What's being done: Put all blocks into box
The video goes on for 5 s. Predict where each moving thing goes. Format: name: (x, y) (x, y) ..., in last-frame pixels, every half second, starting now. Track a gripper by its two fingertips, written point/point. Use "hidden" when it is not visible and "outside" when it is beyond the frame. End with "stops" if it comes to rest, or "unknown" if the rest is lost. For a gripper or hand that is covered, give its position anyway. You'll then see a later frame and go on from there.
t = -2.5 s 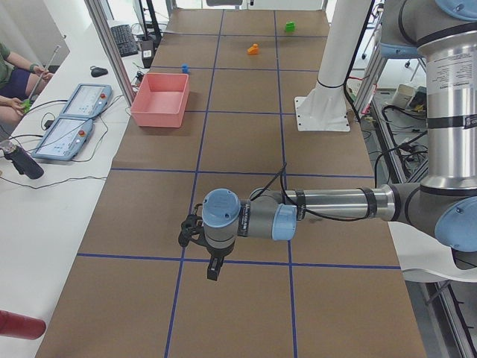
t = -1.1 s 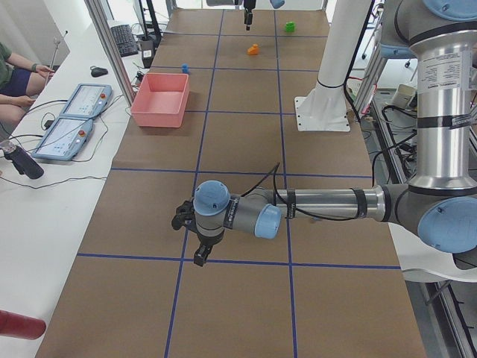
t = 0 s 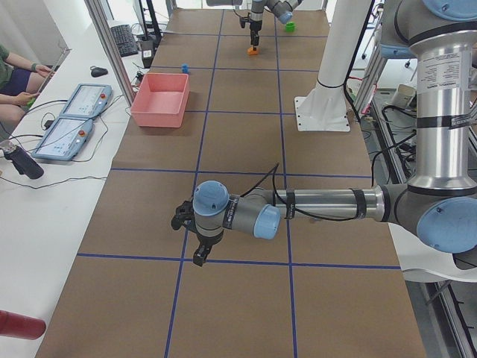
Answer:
orange block: (253, 50) (253, 50) (237, 48) (219, 47) (200, 45) (178, 54) (167, 67) (169, 82) (171, 90) (173, 97) (173, 97)
robot's left gripper: (203, 260)/(216, 237) (203, 260)/(216, 236) (203, 260)/(216, 236) (203, 259)/(216, 236) (203, 259)/(216, 236) (202, 259)/(216, 236) (202, 259)/(215, 235) (202, 258)/(215, 235) (199, 256)/(213, 233) (196, 244)/(211, 222) (202, 215)/(216, 196)
robot's right gripper: (256, 50)/(253, 43) (257, 50)/(256, 47) (253, 47)/(252, 45) (231, 44)/(231, 42) (207, 43)/(208, 41) (179, 54)/(180, 51) (168, 71)/(169, 68) (173, 82)/(174, 79) (174, 84)/(176, 79) (170, 76)/(173, 67) (178, 56)/(182, 47)

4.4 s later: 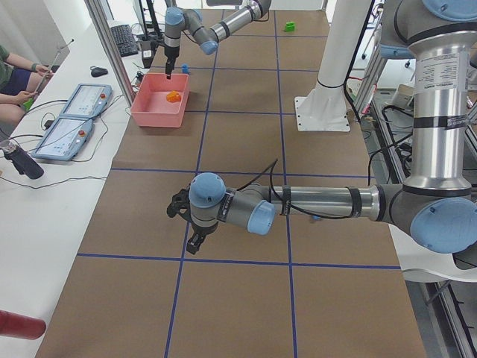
purple block: hidden hidden (230, 208) (230, 208) (230, 208) (230, 208) (231, 207) (226, 192) (213, 158) (199, 134) (184, 121)
robot's left gripper: (196, 248)/(211, 226) (199, 221)/(214, 201) (207, 206)/(221, 189) (212, 207)/(228, 194) (217, 208)/(235, 198) (222, 210)/(240, 201) (228, 212)/(237, 207) (227, 201)/(233, 197) (217, 169)/(220, 163) (202, 125)/(204, 119) (186, 101)/(187, 96)
robot's right gripper: (171, 80)/(174, 71) (175, 61)/(178, 52) (196, 41)/(197, 33) (221, 32)/(221, 23) (230, 30)/(229, 23) (231, 30)/(230, 23) (231, 30)/(230, 23) (231, 30)/(229, 23) (229, 32)/(228, 24) (224, 34)/(223, 26) (220, 36)/(218, 29)

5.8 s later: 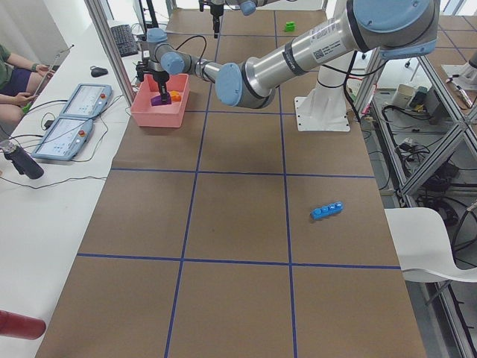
purple block: (160, 101) (166, 112) stops
small blue block: hidden hidden hidden hidden (185, 69) (185, 69) (182, 67) (171, 60) (166, 62) (172, 80) (176, 90)
robot's left gripper: (165, 103)/(164, 99) (167, 101)/(166, 94) (173, 100)/(174, 87) (183, 121)/(188, 108) (202, 147)/(209, 133) (206, 151)/(214, 137) (206, 150)/(214, 137) (209, 149)/(215, 135) (211, 150)/(217, 136) (211, 152)/(217, 137) (213, 155)/(219, 140)
robot's right gripper: (217, 38)/(216, 30) (217, 38)/(216, 30) (214, 41)/(213, 33) (199, 49)/(198, 41) (186, 62)/(186, 55) (186, 73)/(187, 66) (185, 71)/(185, 68) (174, 60)/(176, 58) (164, 64)/(167, 61) (169, 71)/(171, 68) (174, 62)/(179, 53)

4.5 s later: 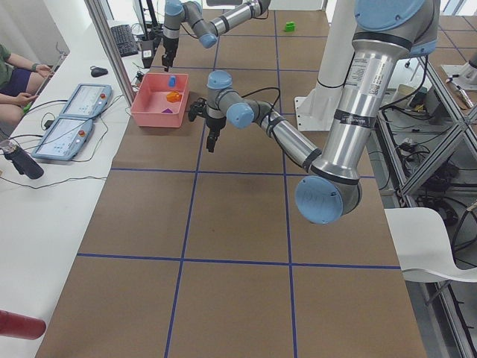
small blue block: (172, 81) (176, 90) stops
long blue block: hidden hidden hidden hidden (326, 211) (326, 211) (326, 211) (326, 211) (326, 210) (325, 206) (324, 197)
robot's left gripper: (211, 152)/(217, 137) (214, 156)/(219, 141) (233, 175)/(237, 159) (256, 200)/(257, 181) (278, 218)/(275, 198) (302, 222)/(298, 203) (320, 219)/(313, 202) (331, 216)/(324, 200) (332, 213)/(326, 200) (331, 211)/(328, 203) (330, 202)/(327, 195)
robot's right gripper: (169, 71)/(171, 68) (175, 61)/(180, 52) (192, 43)/(195, 34) (217, 27)/(217, 18) (234, 19)/(233, 10) (241, 17)/(239, 9) stops

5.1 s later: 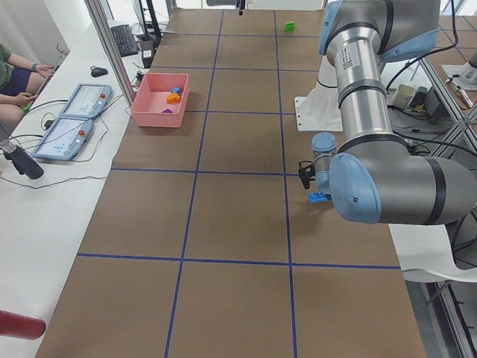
long blue block: (324, 196) (295, 167) (265, 137) (232, 112) (197, 91) (176, 87) (166, 94) (156, 100) stops
robot's left gripper: (329, 199)/(327, 193) (310, 173)/(307, 167) (270, 139)/(268, 132) (238, 115)/(236, 108) (203, 95)/(201, 89) (170, 84)/(168, 79) (163, 85)/(160, 77) (177, 84)/(174, 72) (196, 121)/(198, 109) (203, 161)/(212, 147) (207, 165)/(215, 152)
robot's right gripper: (242, 15)/(239, 7) (242, 15)/(239, 7) (242, 15)/(239, 7) (242, 15)/(239, 7) (243, 15)/(241, 8) (250, 16)/(247, 8) (266, 14)/(263, 8) (279, 13)/(276, 7) (283, 16)/(280, 10) (287, 18)/(284, 12) (287, 26)/(284, 20)

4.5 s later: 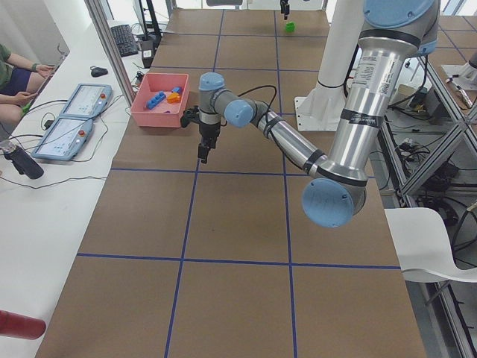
green block: (289, 27) (289, 27) (289, 27) (287, 27) (277, 25) (257, 24) (232, 23) (206, 24) (182, 38) (168, 63) (166, 83)
robot's left gripper: (204, 162)/(212, 148) (207, 165)/(215, 152) (207, 165)/(215, 151) (207, 164)/(216, 150) (209, 166)/(217, 152) (212, 172)/(220, 157) (205, 196)/(215, 177) (208, 239)/(217, 215) (212, 242)/(219, 216) stops
robot's right gripper: (287, 18)/(284, 12) (288, 26)/(284, 20) (292, 27)/(288, 22) (290, 27)/(289, 25) (280, 26)/(279, 23) (258, 22)/(257, 20) (228, 19)/(228, 17) (206, 25)/(207, 22) (182, 39)/(184, 36) (165, 62)/(167, 59) (163, 81)/(166, 78)

